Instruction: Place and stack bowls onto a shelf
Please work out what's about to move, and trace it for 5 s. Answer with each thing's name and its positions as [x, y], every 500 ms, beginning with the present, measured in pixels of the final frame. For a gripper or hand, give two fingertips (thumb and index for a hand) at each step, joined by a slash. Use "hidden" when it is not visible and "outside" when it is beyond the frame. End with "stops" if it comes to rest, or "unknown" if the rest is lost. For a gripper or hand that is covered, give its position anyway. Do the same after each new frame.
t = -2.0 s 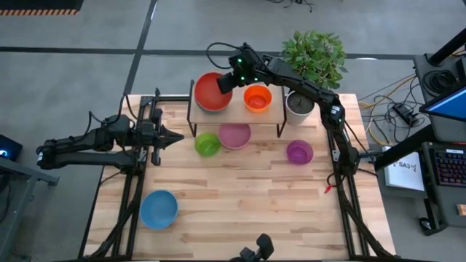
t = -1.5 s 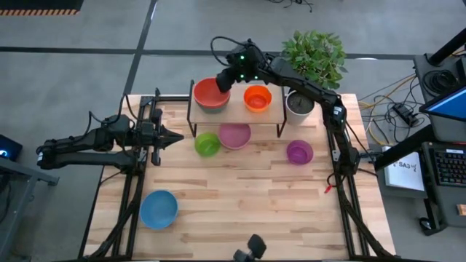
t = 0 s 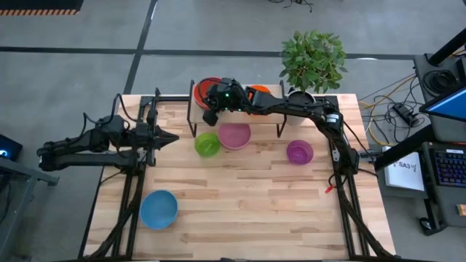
robot's left gripper: [180, 138]/[180, 138] [181, 138]/[181, 138] [192, 143]/[192, 143] [206, 159]/[206, 159] [210, 156]/[211, 159] [211, 151]/[212, 159] [210, 159]/[210, 160] [226, 160]/[226, 160] [218, 158]/[218, 161] [212, 156]/[213, 165] [211, 160]/[211, 163]
robot's right gripper: [203, 99]/[203, 99] [208, 100]/[208, 100] [241, 152]/[241, 152] [255, 163]/[255, 163] [257, 166]/[257, 166] [259, 168]/[259, 168] [259, 168]/[259, 168] [270, 172]/[270, 172] [276, 169]/[276, 169] stops

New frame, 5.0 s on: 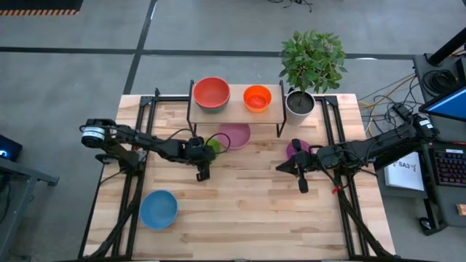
small green bowl: [207, 148] [216, 153] [238, 116] [255, 95] [260, 93] [258, 93] [258, 95] stops
robot's left gripper: [211, 160]/[211, 163] [218, 170]/[218, 170] [244, 131]/[244, 131] [254, 106]/[254, 106] [260, 104]/[260, 104] [259, 104]/[259, 104] [260, 99]/[260, 105] [260, 105]/[259, 112] [247, 107]/[246, 111] [225, 135]/[225, 140] [199, 135]/[199, 139]
robot's right gripper: [276, 169]/[276, 169] [276, 169]/[276, 169] [276, 169]/[276, 169] [276, 169]/[276, 169] [276, 169]/[276, 169] [276, 169]/[276, 169] [276, 169]/[276, 169] [276, 168]/[276, 168] [274, 169]/[274, 169] [272, 165]/[272, 165] [257, 157]/[257, 157]

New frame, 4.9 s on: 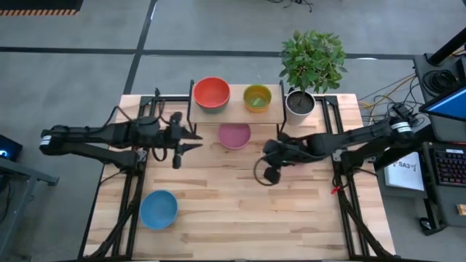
pink bowl: [234, 135] [234, 135] [234, 135] [224, 130] [213, 125] [206, 116] [216, 87] [216, 84] [214, 88] stops
robot's left gripper: [203, 140]/[203, 144] [184, 122]/[186, 126] stops
robot's right gripper: [263, 159]/[263, 159] [238, 157]/[238, 149] [235, 150]/[236, 143] [235, 148]/[235, 147] [221, 165]/[221, 165] [210, 132]/[210, 132] [217, 101]/[217, 101] [215, 103]/[215, 102] [213, 103]/[213, 97] [206, 103]/[206, 103] [206, 105]/[206, 105]

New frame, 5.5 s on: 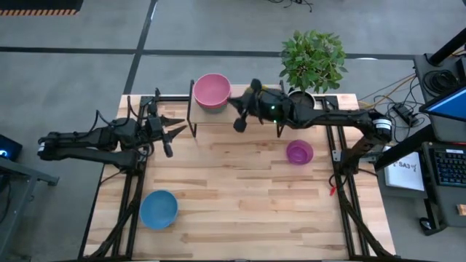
blue bowl: [159, 210] [159, 210] [159, 210] [159, 210] [159, 210] [159, 210] [159, 210] [174, 209] [199, 149] [205, 94] [206, 83]
robot's left gripper: [185, 121]/[187, 125] [189, 122]/[190, 126] [188, 123]/[190, 127] [189, 166]/[190, 170] [167, 185]/[167, 190] [163, 185]/[163, 195] [166, 191]/[166, 196] [174, 197]/[174, 197] [195, 142]/[195, 142] [195, 80]/[195, 80] [195, 77]/[195, 77]
robot's right gripper: [227, 100]/[227, 99] [226, 89]/[226, 89] [228, 86]/[228, 86] [242, 123]/[242, 123] [258, 151]/[258, 151] [262, 165]/[262, 165] stops

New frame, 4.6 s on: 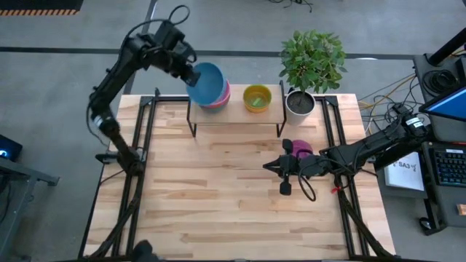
hand on the right: outside outside outside outside outside outside outside outside outside [102, 52]/[108, 55] [86, 112]/[94, 115]
robot's left gripper: [195, 77]/[195, 77] [195, 77]/[195, 77] [195, 74]/[196, 76] [195, 66]/[198, 70] [207, 64]/[207, 64] [207, 69]/[207, 69] [220, 75]/[220, 75] [228, 82]/[228, 82] [223, 72]/[223, 72] [227, 75]/[227, 75] [228, 80]/[228, 80]

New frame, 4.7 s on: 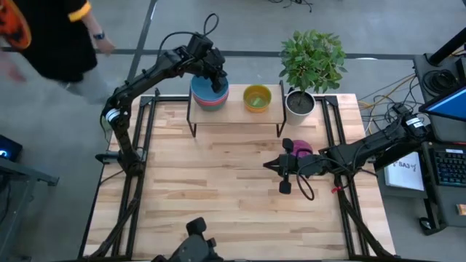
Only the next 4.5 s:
small purple bowl: [299, 152] [299, 152] [299, 152] [299, 152] [299, 153] [288, 150] [263, 118] hidden hidden hidden
hand on the right: [102, 52]/[108, 55] [76, 152]/[84, 154] [35, 258]/[44, 258] outside outside outside outside outside outside outside
robot's left gripper: [227, 75]/[227, 75] [230, 91]/[230, 91] [209, 113]/[209, 113] [198, 123]/[198, 123] [199, 124]/[199, 124] [201, 128]/[201, 128] stops
robot's right gripper: [263, 165]/[263, 165] [265, 165]/[265, 165] [280, 157]/[280, 157] [286, 156]/[290, 154] [288, 157]/[291, 155] [277, 166]/[277, 166] [249, 141]/[249, 141] [251, 110]/[251, 110] [255, 102]/[255, 102] [255, 103]/[255, 102]

